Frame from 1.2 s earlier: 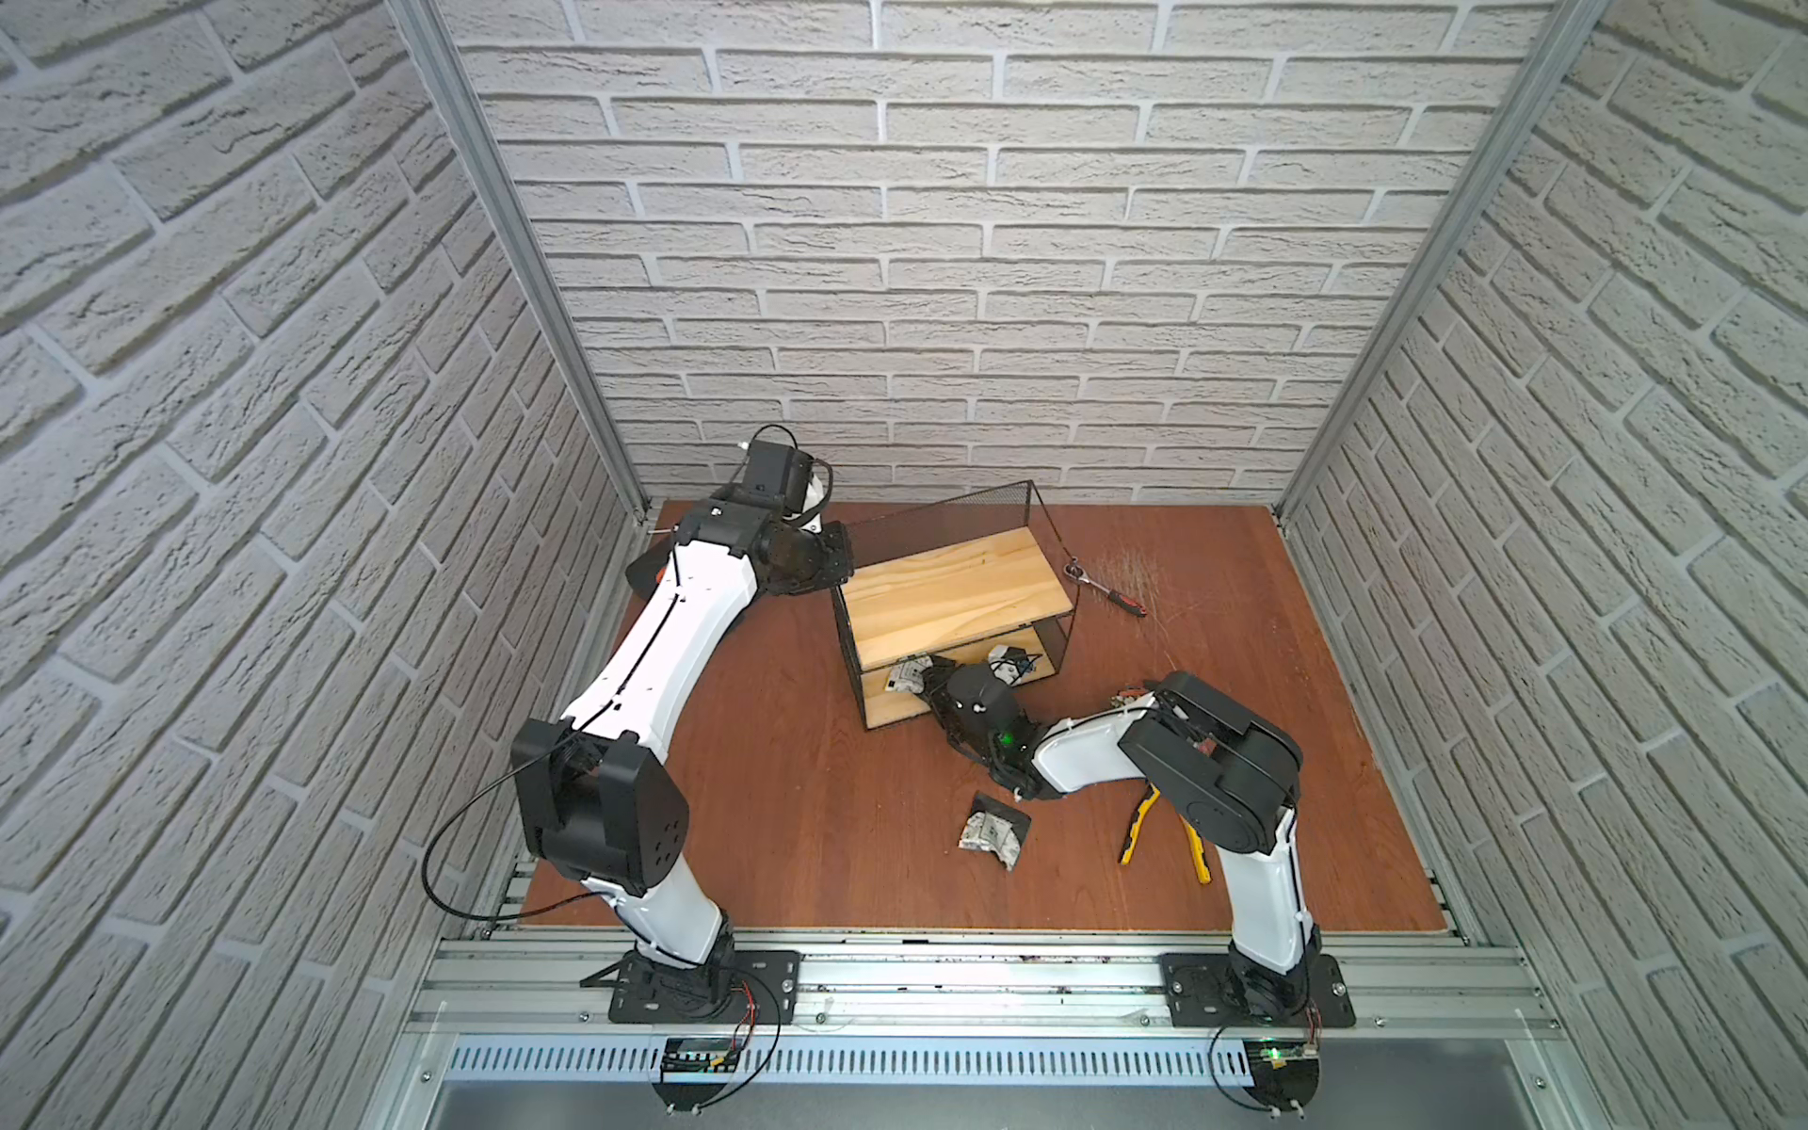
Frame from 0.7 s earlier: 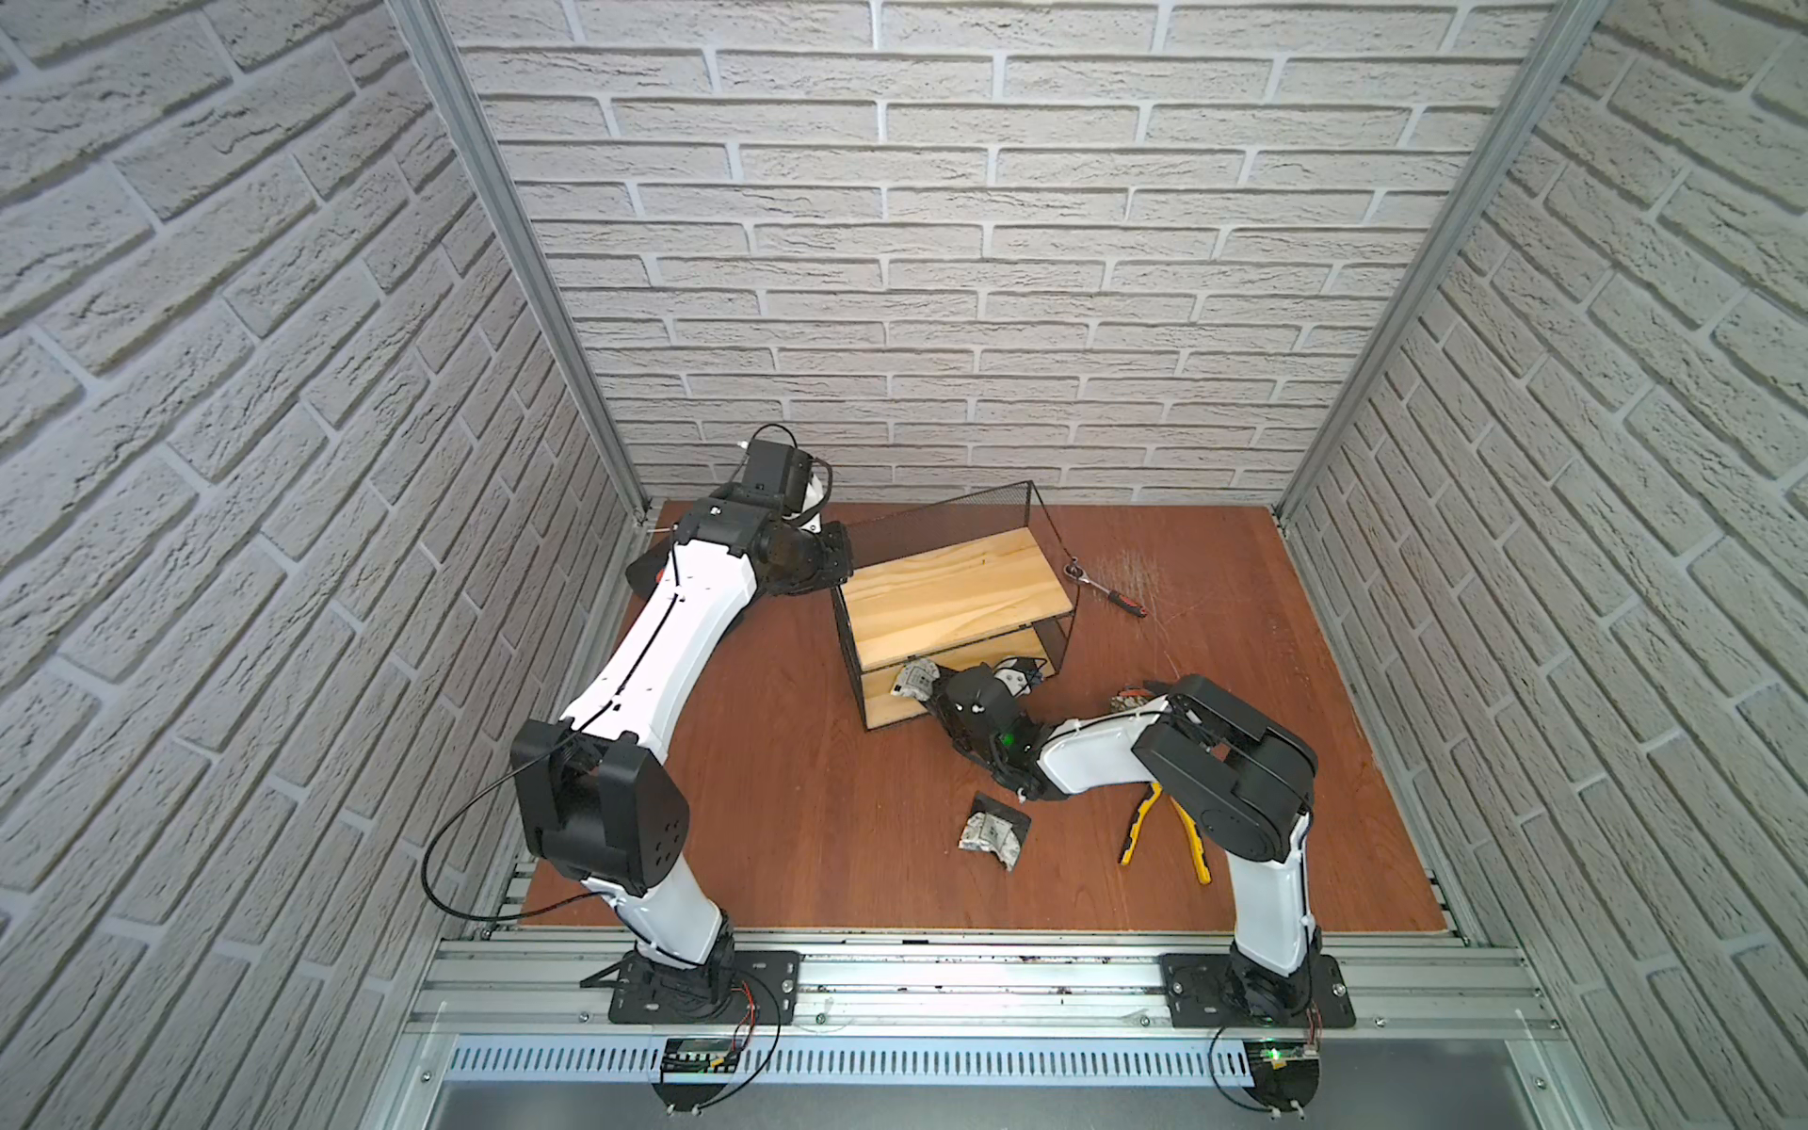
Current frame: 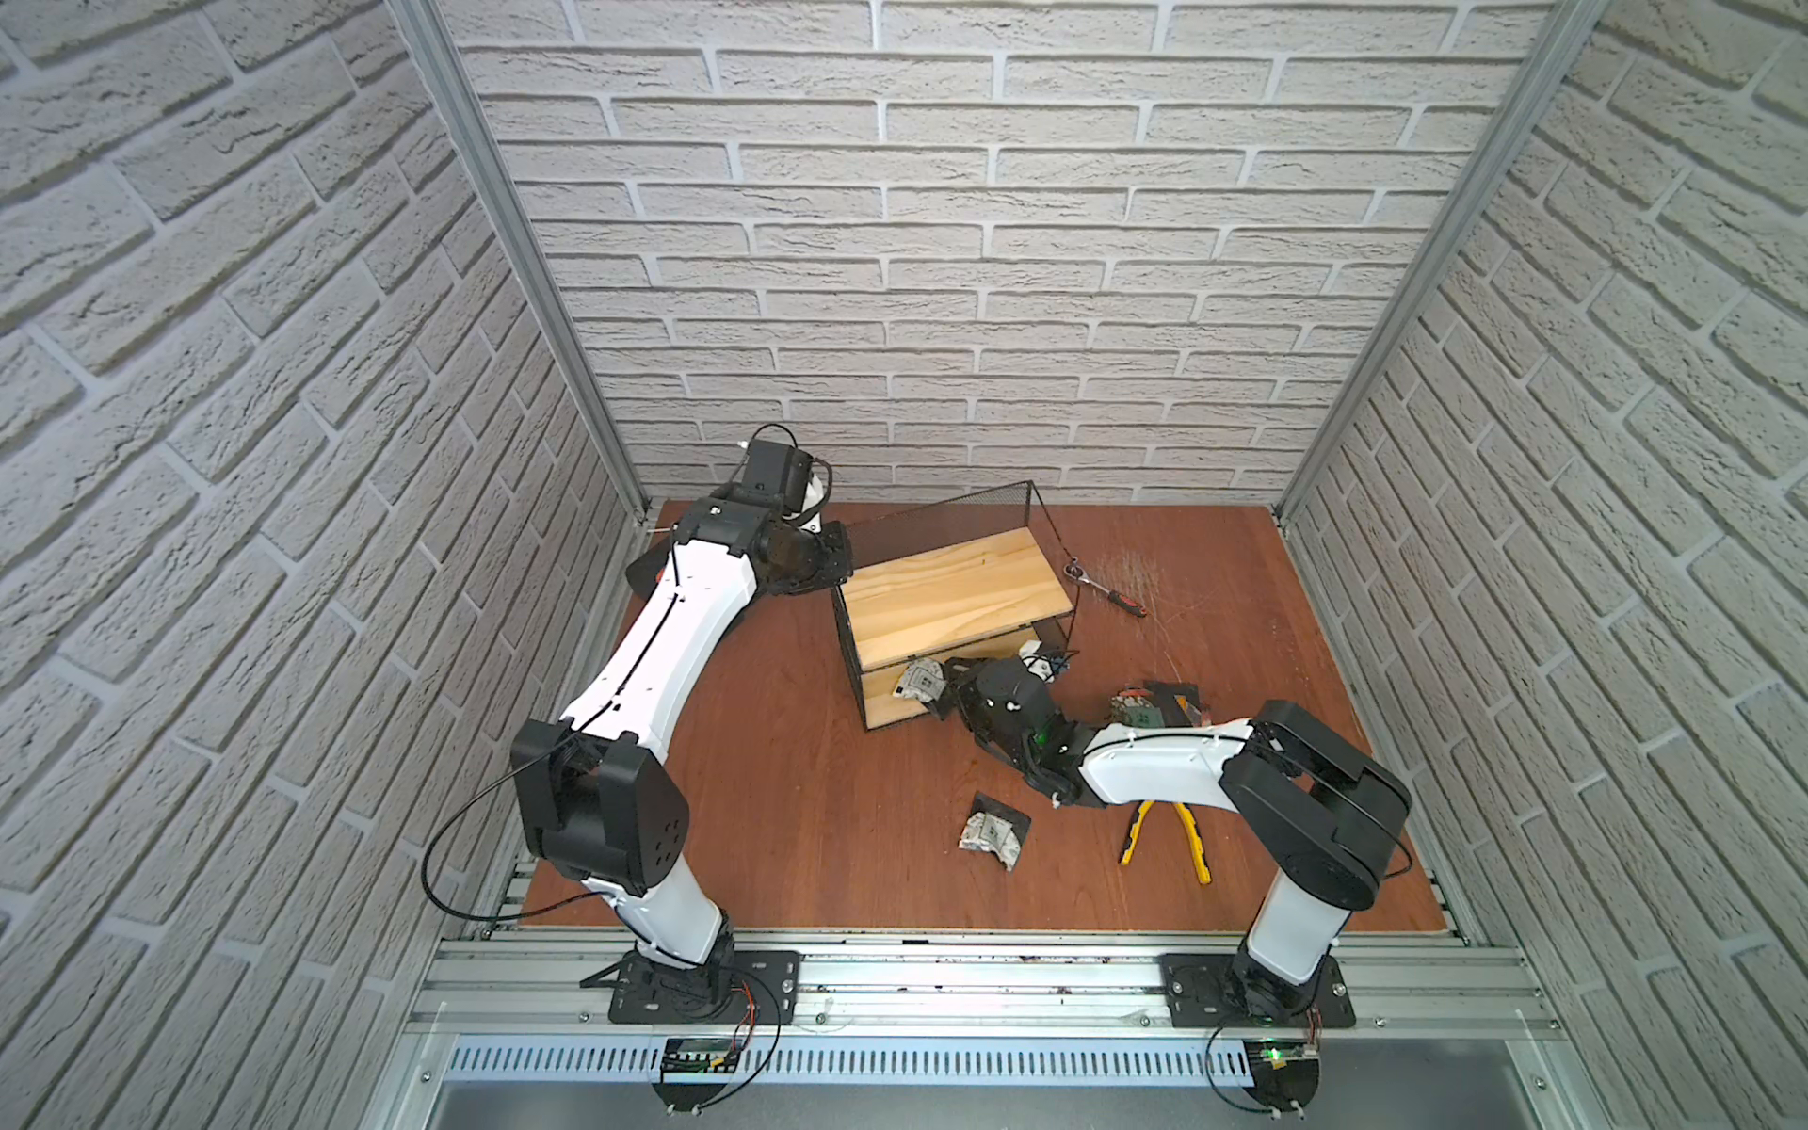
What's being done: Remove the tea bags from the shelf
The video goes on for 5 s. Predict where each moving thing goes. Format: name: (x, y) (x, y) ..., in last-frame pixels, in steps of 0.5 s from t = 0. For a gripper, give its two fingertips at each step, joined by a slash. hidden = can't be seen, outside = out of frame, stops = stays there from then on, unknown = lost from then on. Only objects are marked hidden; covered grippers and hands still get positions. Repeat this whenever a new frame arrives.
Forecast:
grey and black tea bag: (927, 684) (926, 682) (924, 678) (934, 682) (944, 729) (951, 779) (956, 812) stops
left gripper: (842, 576)/(845, 554) (842, 575)/(845, 553) (842, 573)/(845, 551) (842, 573)/(845, 551) (842, 573)/(845, 551) (842, 573)/(844, 550) (840, 572)/(838, 540) (824, 562)/(816, 516) (741, 655)/(767, 627) (715, 668)/(750, 659) (706, 659)/(746, 662)
right gripper: (941, 686)/(952, 670) (937, 699)/(950, 685) (930, 695)/(941, 681) (940, 699)/(951, 685) (955, 743)/(962, 728) (970, 790)/(973, 773) (995, 809)/(1001, 789) (1071, 745)/(1077, 712) (1171, 673)/(1187, 634) (1169, 672)/(1196, 653) (1155, 666)/(1191, 663)

